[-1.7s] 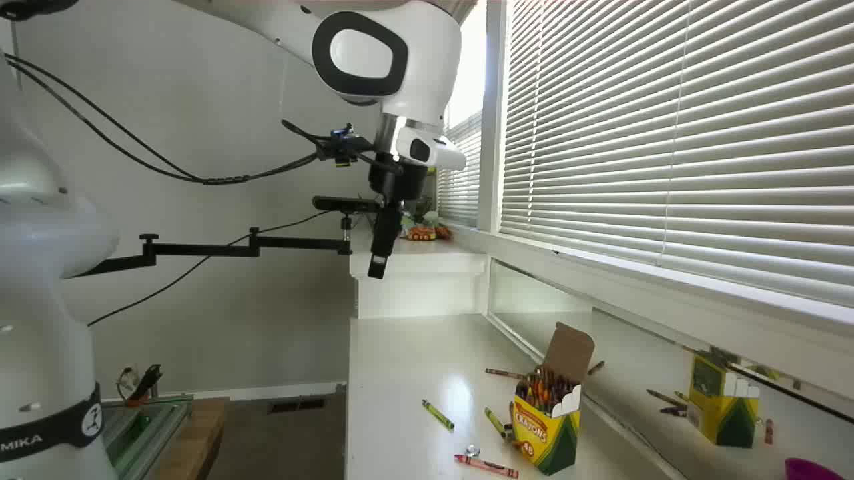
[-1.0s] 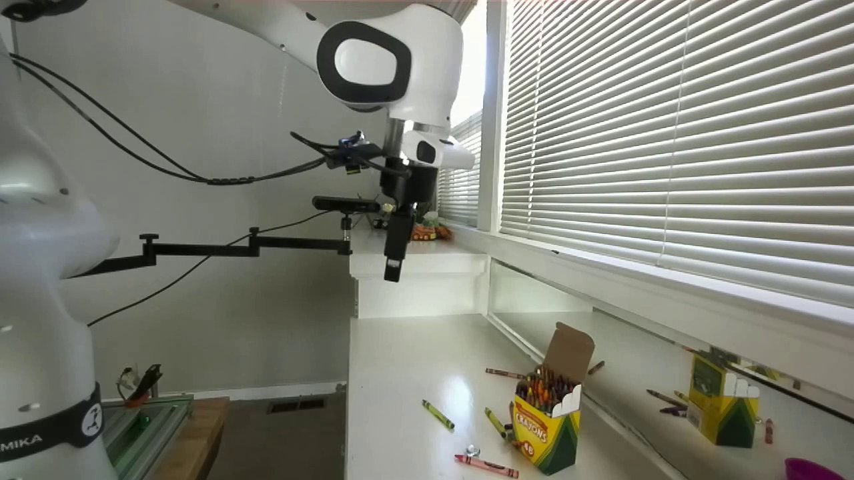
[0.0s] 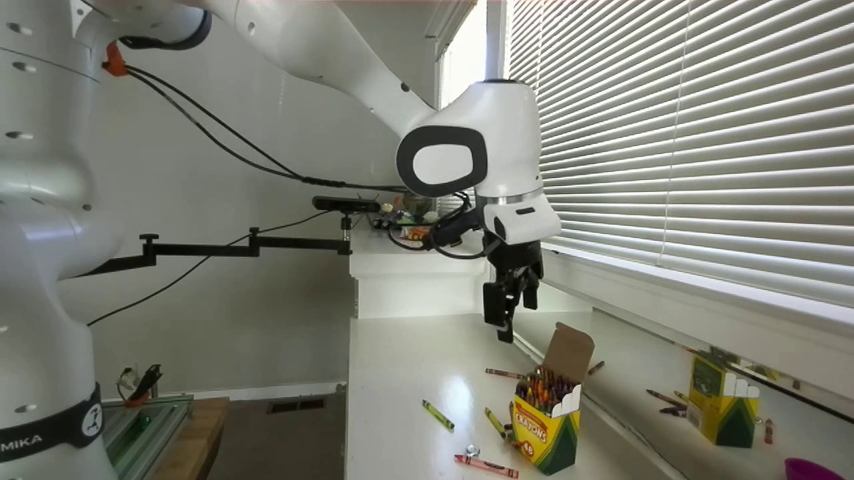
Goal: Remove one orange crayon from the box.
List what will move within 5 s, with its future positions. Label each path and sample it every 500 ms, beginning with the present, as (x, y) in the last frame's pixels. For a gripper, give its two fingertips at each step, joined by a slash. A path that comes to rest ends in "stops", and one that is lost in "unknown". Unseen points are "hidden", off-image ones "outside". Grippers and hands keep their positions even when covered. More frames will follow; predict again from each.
gripper: (507, 340)/(530, 310) (509, 344)/(533, 313) (515, 353)/(540, 322) (523, 364)/(547, 338) (534, 371)/(556, 348) (537, 376)/(551, 361) (543, 373)/(554, 360) (547, 377)/(559, 365) (542, 377)/(549, 370) (535, 379)/(545, 371) (543, 378)/(551, 370)

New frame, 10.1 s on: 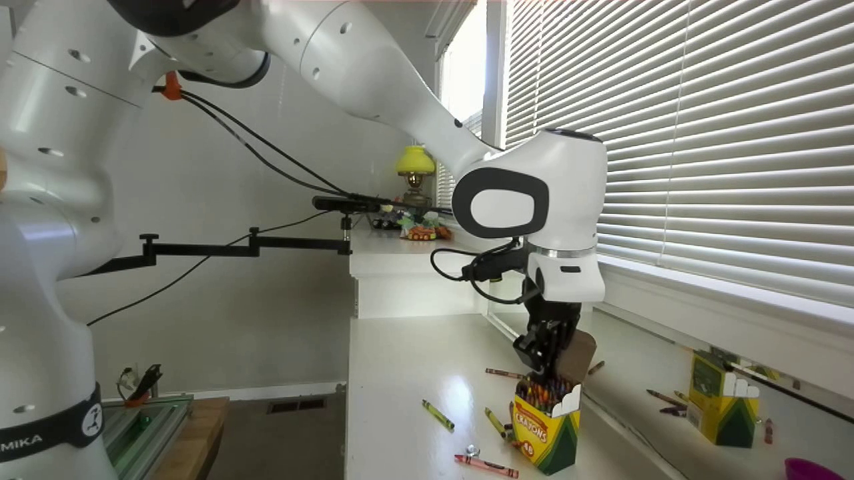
gripper: (539, 384)/(546, 378) (541, 383)/(548, 378) (543, 383)/(549, 377) (543, 379)/(550, 373) (546, 380)/(553, 374) (546, 382)/(552, 376) (544, 384)/(550, 377) (551, 382)/(553, 380) (553, 381)/(553, 381) (555, 363)/(555, 362) (556, 366)/(556, 365)

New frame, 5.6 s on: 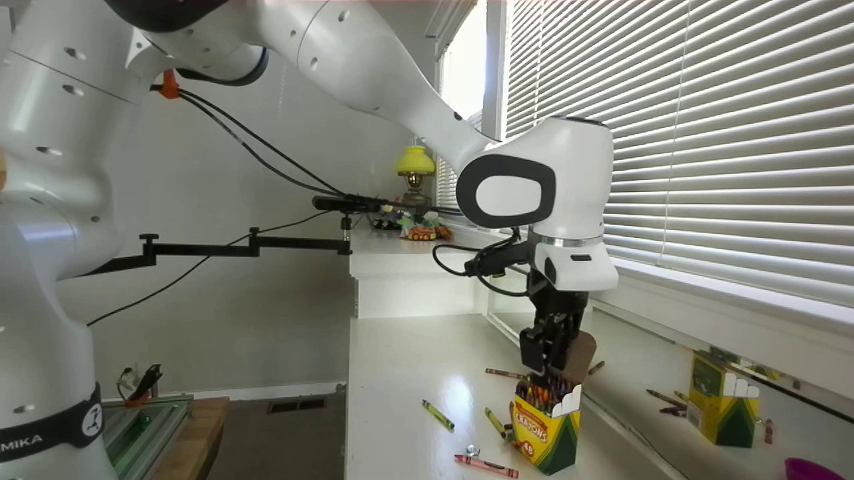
orange crayon: (538, 411) (538, 411) (538, 411) (538, 411) (538, 411) (538, 411) (538, 411) (538, 410) (540, 395) (558, 353) (574, 316)
gripper: (540, 386)/(557, 369) (533, 391)/(550, 375) (535, 389)/(546, 379) (537, 388)/(544, 381) (535, 391)/(544, 383) (537, 392)/(540, 389) (536, 393)/(541, 389) (540, 390)/(541, 389) (541, 372)/(542, 371) (558, 324)/(559, 323) (575, 290)/(576, 289)

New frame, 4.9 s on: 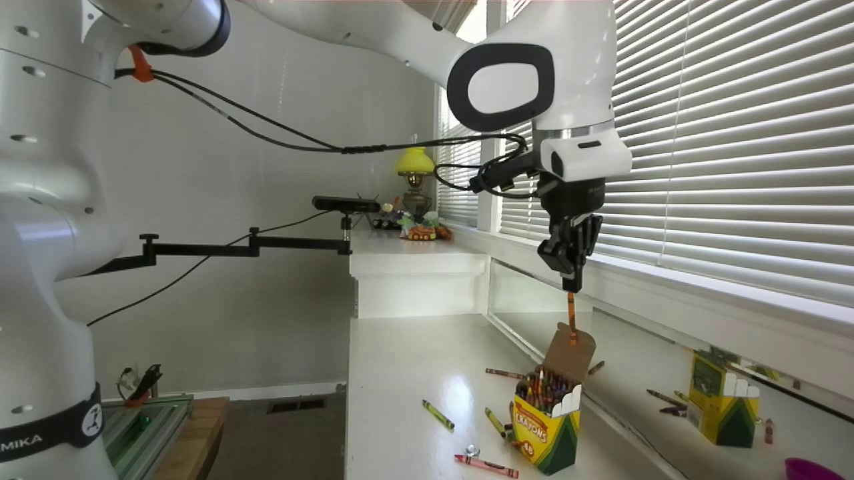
orange crayon: (572, 317) (550, 316) (486, 292) (454, 315) (444, 355) (450, 382) (462, 394) (475, 403) (478, 419) stops
gripper: (572, 292)/(574, 291) (554, 289)/(555, 288) (493, 271)/(494, 271) (464, 298)/(465, 298) (455, 340)/(456, 339) (458, 362)/(460, 362) (473, 389)/(475, 388) (497, 403)/(499, 403) (489, 426)/(500, 418) (466, 381)/(487, 361) (467, 325)/(475, 305)

